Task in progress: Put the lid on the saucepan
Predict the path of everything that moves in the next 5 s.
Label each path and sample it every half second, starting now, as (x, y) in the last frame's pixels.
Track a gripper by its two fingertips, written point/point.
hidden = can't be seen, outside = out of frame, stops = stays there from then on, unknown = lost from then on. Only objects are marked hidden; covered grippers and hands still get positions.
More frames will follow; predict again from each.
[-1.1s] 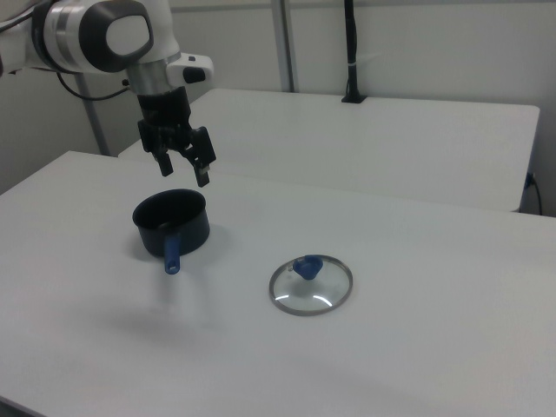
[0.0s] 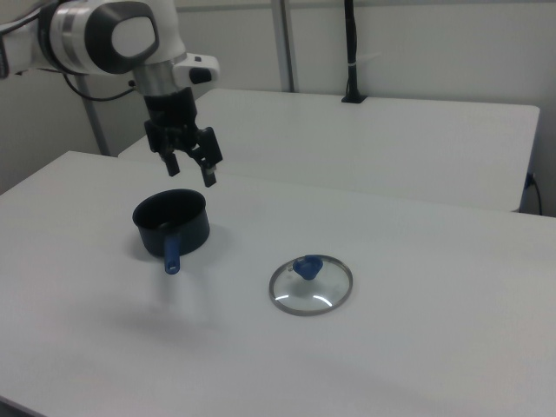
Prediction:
glass lid with blue knob: (311, 284) (311, 284) (311, 284) (311, 284) (311, 284) (311, 283) (298, 254) (237, 209) (188, 200) (172, 203) (170, 206)
robot gripper: (175, 174)/(209, 184) (229, 204)/(260, 218) (283, 233)/(310, 252) (300, 249)/(324, 267) (300, 258)/(319, 272) (300, 266)/(314, 278) (287, 239)/(301, 249) (224, 194)/(238, 203) (175, 186)/(189, 194) (159, 189)/(173, 197) (152, 184)/(169, 192)

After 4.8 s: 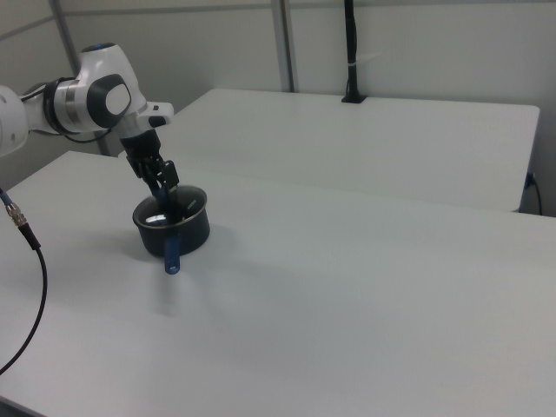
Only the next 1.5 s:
robot gripper: (156, 192)/(171, 200) (143, 168)/(166, 178) (165, 156)/(196, 168) (185, 153)/(220, 166)

